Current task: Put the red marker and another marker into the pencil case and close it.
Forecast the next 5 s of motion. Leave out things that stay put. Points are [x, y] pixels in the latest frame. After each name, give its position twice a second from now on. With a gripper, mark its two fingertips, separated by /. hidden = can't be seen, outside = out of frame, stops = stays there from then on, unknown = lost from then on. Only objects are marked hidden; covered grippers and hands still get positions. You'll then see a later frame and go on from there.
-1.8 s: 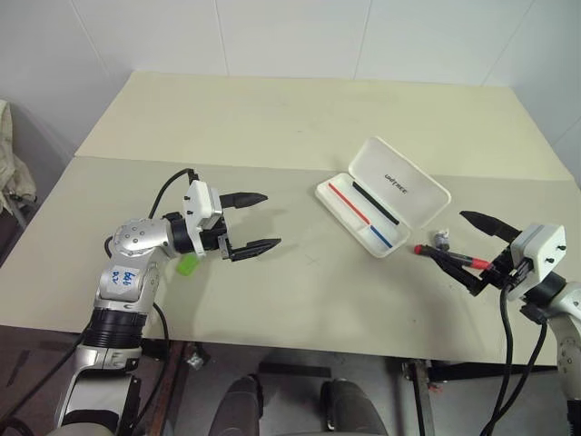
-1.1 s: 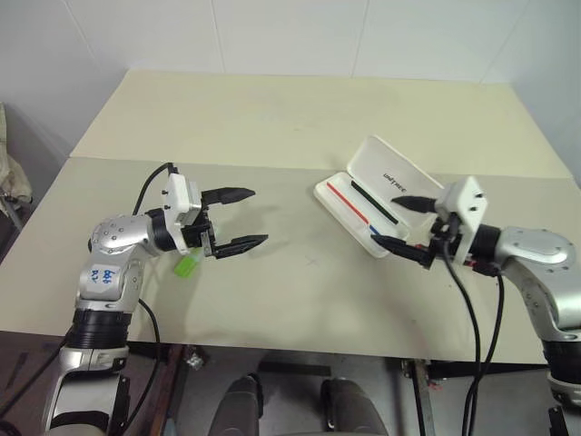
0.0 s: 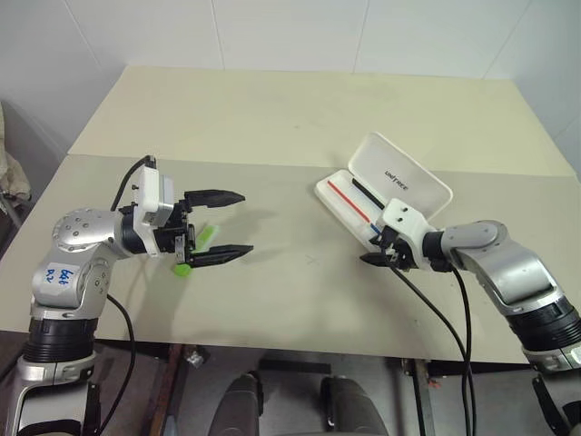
white pencil case: [383, 196] [360, 205] [336, 214] [328, 229] [327, 235] stops
red and black marker: hidden hidden hidden hidden hidden [442, 249] [442, 249] [442, 249] [442, 251] [423, 245] [368, 247]
left gripper: [245, 198]/[253, 247] [250, 198]/[257, 249] [256, 199]/[262, 251] [257, 201]/[263, 253] [255, 203]/[261, 255] [254, 214]/[257, 267] [266, 227]/[263, 280] [276, 229]/[268, 284] [275, 225]/[268, 280] [267, 222]/[261, 275] [239, 224]/[239, 273]
right gripper: [369, 241]/[360, 257] [364, 252]/[358, 265] [359, 263]/[356, 272] [363, 274]/[362, 281] [358, 271]/[363, 291] [366, 237]/[368, 276] [413, 227]/[407, 266] [441, 233]/[434, 265] [442, 240]/[437, 260] [423, 239]/[420, 251] [367, 240]/[366, 253]

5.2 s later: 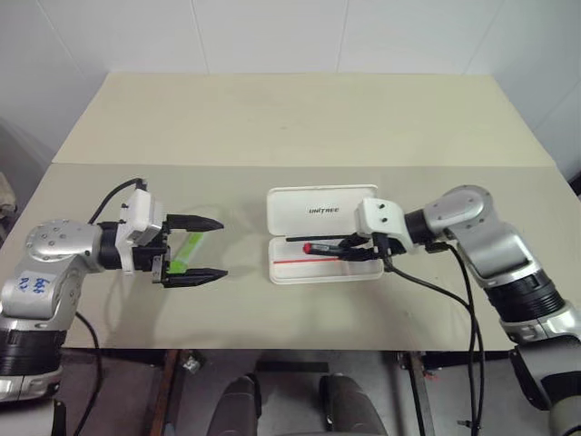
red and black marker: [340, 252] [329, 247] [323, 246] stops
green highlighter: [191, 253] [191, 253] [191, 253] [191, 253] [191, 253] [191, 253] [191, 253] [191, 253] [189, 247] [195, 243] [238, 239]
left gripper: [224, 226]/[228, 272] [221, 226]/[225, 273] [226, 222]/[231, 270] [245, 220]/[247, 268] [264, 217]/[262, 266] [245, 219]/[250, 261] [169, 233]/[196, 260] [149, 259]/[181, 278] [161, 257]/[176, 267] [168, 256]/[180, 266] [206, 242]/[213, 258]
right gripper: [339, 243]/[338, 257] [327, 232]/[315, 253] [319, 221]/[294, 253] [354, 212]/[329, 242] [390, 204]/[365, 232] [388, 168]/[369, 213] [354, 171]/[347, 223] [333, 180]/[332, 236] [330, 191]/[330, 252] [333, 189]/[333, 250] [356, 192]/[350, 246]

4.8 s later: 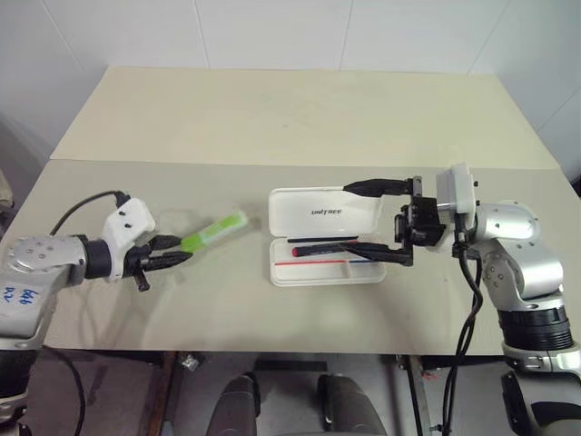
green highlighter: [213, 232] [276, 250] [301, 258] [314, 265] stops
left gripper: [182, 240]/[192, 253] [242, 245]/[244, 264] [269, 253]/[271, 271] [283, 259]/[286, 276] [287, 251]/[292, 281] [292, 234]/[298, 273] [285, 228]/[287, 263] [270, 230]/[269, 260] [261, 229]/[258, 268] [251, 228]/[248, 277] [248, 227]/[244, 279]
right gripper: [342, 188]/[339, 244] [376, 197]/[368, 248] [389, 206]/[375, 254] [394, 208]/[377, 254] [395, 206]/[376, 252] [397, 205]/[377, 248] [396, 210]/[379, 254] [387, 222]/[376, 264] [372, 239]/[366, 265] [357, 256]/[356, 266] [354, 259]/[354, 265]

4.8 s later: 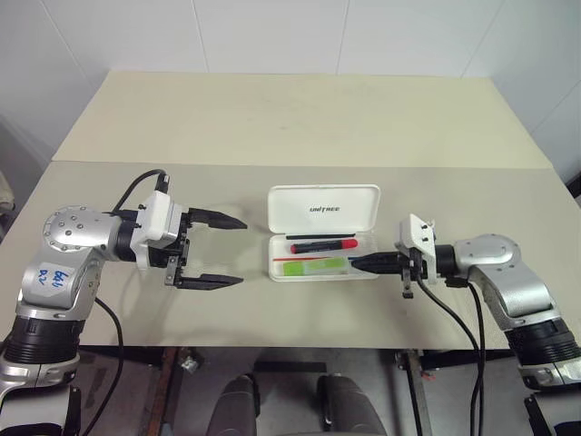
small grey wrapped eraser: hidden hidden hidden [430, 233] [430, 233] [428, 232] [416, 231] [387, 240] [361, 264] stops
left gripper: [248, 227]/[243, 280] [248, 226]/[245, 278] [249, 224]/[247, 277] [255, 222]/[253, 274] [267, 218]/[263, 270] [272, 215]/[269, 267] [273, 215]/[269, 267] [271, 217]/[268, 270] [267, 223]/[266, 275] [265, 217]/[265, 270] [260, 206]/[262, 259]
right gripper: [351, 262]/[351, 265] [357, 256]/[357, 264] [363, 250]/[363, 263] [387, 231]/[380, 256] [424, 217]/[399, 240] [433, 225]/[408, 238] [415, 230]/[410, 236] [389, 236]/[384, 247] [362, 258]/[360, 271] [355, 248]/[355, 268] [348, 203]/[347, 245]

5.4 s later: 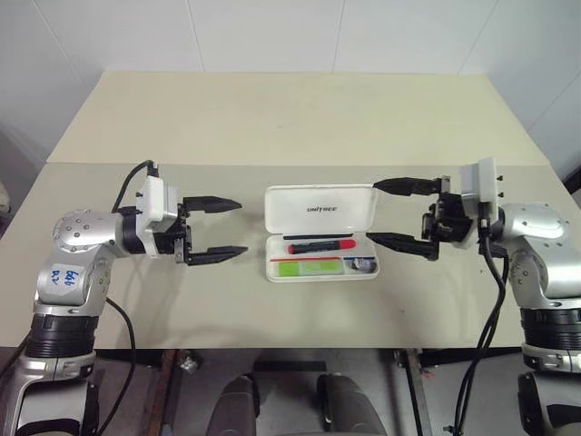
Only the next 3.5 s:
white pencil case: [325, 234] [325, 234] [325, 234] [324, 245] [324, 255] stops
left gripper: [242, 205]/[248, 248] [237, 212]/[237, 215] [246, 183]/[247, 187] [271, 200]/[271, 203] [292, 229]/[292, 232] [308, 251]/[308, 253] [312, 241]/[312, 244] [257, 215]/[263, 235]
right gripper: [372, 185]/[365, 234] [397, 170]/[389, 219] [396, 174]/[385, 222] [394, 180]/[382, 226] [392, 185]/[379, 231] [389, 195]/[375, 240] [388, 200]/[372, 243] [381, 198]/[368, 241]

